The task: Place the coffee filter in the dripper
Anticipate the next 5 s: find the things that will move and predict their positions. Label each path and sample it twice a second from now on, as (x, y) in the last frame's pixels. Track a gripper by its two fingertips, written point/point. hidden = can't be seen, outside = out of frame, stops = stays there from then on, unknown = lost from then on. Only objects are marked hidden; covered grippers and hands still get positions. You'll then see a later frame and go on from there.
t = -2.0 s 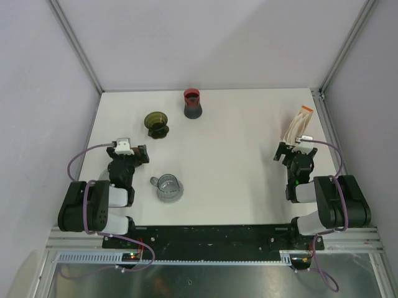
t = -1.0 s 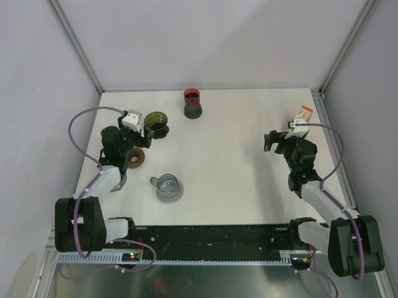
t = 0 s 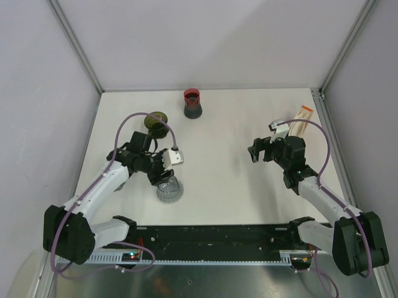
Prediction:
glass carafe with handle: (169, 188) (172, 181) (179, 165) (187, 153) (191, 152) stops
brown wooden ring: hidden hidden (133, 158) (133, 158) (133, 158) (133, 158) (133, 158) (133, 158) (133, 157) (133, 157) (137, 139)
robot's left gripper: (166, 169)/(169, 181) (169, 180)/(169, 180) (175, 155)/(175, 155) (184, 141)/(184, 141) (187, 143)/(187, 143) (182, 127)/(196, 136) (121, 118)/(141, 125) (119, 145)/(133, 150) (122, 153)/(132, 158) (126, 154)/(130, 156) (116, 133)/(120, 134)

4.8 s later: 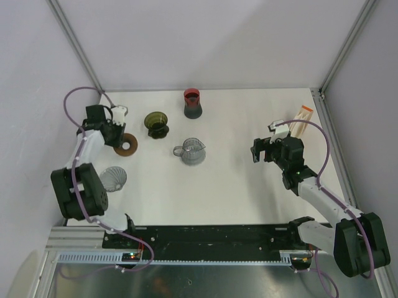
brown wooden ring: (126, 145) (161, 127) (181, 137) (192, 143) stops
clear ribbed glass dripper: (113, 179) (113, 179) hidden hidden hidden hidden (113, 179) (113, 179) (113, 179) (114, 179) (122, 174)
robot's left gripper: (117, 142)/(122, 143) (153, 121)/(157, 124) (184, 132)/(187, 135) (188, 137)/(191, 140) (187, 136)/(193, 142) (185, 132)/(195, 143) (163, 119)/(176, 132) (95, 161)/(115, 166) (89, 177)/(104, 178) (104, 180)/(105, 180) (113, 172)/(113, 172)
robot's right gripper: (251, 148)/(271, 142) (249, 145)/(268, 139) (247, 150)/(266, 144) (247, 151)/(265, 146) (246, 152)/(265, 146) (245, 152)/(264, 146) (244, 151)/(262, 145) (241, 152)/(258, 144) (238, 150)/(255, 142) (238, 153)/(256, 146) (233, 152)/(251, 143)

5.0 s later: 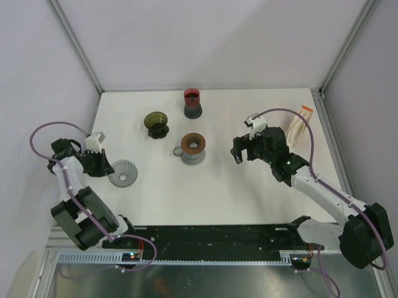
clear ribbed glass dripper: (123, 173) (144, 154) (164, 139) (182, 132) (192, 132) (192, 136) stops
robot's left gripper: (114, 171)/(114, 171) (133, 147)/(133, 147) (155, 135)/(155, 135) (173, 130)/(173, 130) (182, 131)/(182, 131) (182, 135)/(182, 135) stops
robot's right gripper: (231, 151)/(249, 142) (183, 151)/(198, 140) (167, 137)/(178, 131) (191, 128)/(192, 128) (200, 131)/(200, 131) (200, 135)/(200, 135) stops

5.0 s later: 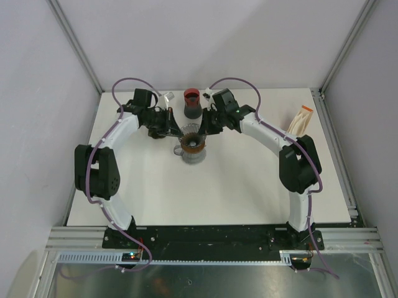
robot's left gripper: (183, 136)/(183, 136) (178, 137)/(184, 136) (177, 131)/(184, 131) (176, 129)/(183, 129) (175, 127)/(184, 128) (165, 117)/(178, 121) (162, 123)/(175, 128) stops
robot's right gripper: (199, 136)/(199, 136) (198, 136)/(198, 136) (198, 136)/(199, 136) (195, 137)/(201, 136) (193, 133)/(203, 130) (220, 103)/(230, 101) (285, 119)/(290, 120) (289, 132)/(292, 132) (287, 134)/(289, 135) stops

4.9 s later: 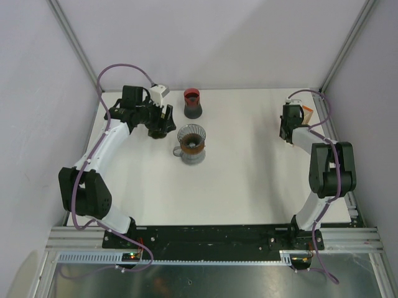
white paper coffee filter: hidden hidden hidden hidden hidden hidden hidden hidden (234, 109) (229, 92) (228, 85)
robot's left gripper: (162, 122)/(175, 127) (163, 121)/(176, 128) (163, 121)/(176, 128) (163, 121)/(176, 128) (163, 121)/(176, 128) (163, 121)/(176, 128) (163, 120)/(176, 127) (167, 112)/(181, 123) (191, 109)/(205, 126) (193, 102)/(210, 121) (203, 97)/(220, 117)
robot's right gripper: (288, 134)/(290, 134) (288, 135)/(290, 135) (291, 136)/(292, 136) (291, 134)/(291, 134) (291, 131)/(291, 131) (289, 132)/(289, 132) (276, 130)/(276, 130) (253, 128)/(253, 128) (230, 116)/(230, 116) (228, 99)/(228, 99) (227, 93)/(227, 93)

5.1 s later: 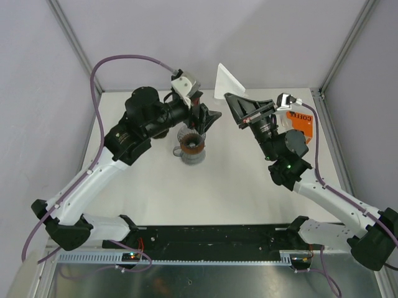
white paper coffee filter: (228, 84) (230, 89) (219, 98) (210, 111) (208, 122) (210, 124) (210, 124) (210, 124) (210, 122) (214, 109) (198, 111)
robot's left gripper: (204, 94)/(221, 113) (210, 94)/(219, 102) (212, 99)/(212, 99) (201, 109)/(201, 109) (201, 117)/(201, 117) (203, 121)/(203, 121) (203, 120)/(203, 120) (204, 120)/(204, 120) (204, 121)/(204, 121) (193, 115)/(208, 129) (154, 101)/(175, 111)
robot's right gripper: (226, 93)/(226, 93) (220, 97)/(220, 97) (215, 99)/(215, 99) (209, 131)/(214, 128) (196, 147)/(214, 135) (211, 130)/(224, 124) (201, 139)/(215, 130) (204, 133)/(217, 125) (220, 123)/(222, 122) (225, 107)/(225, 107) (207, 116)/(207, 116)

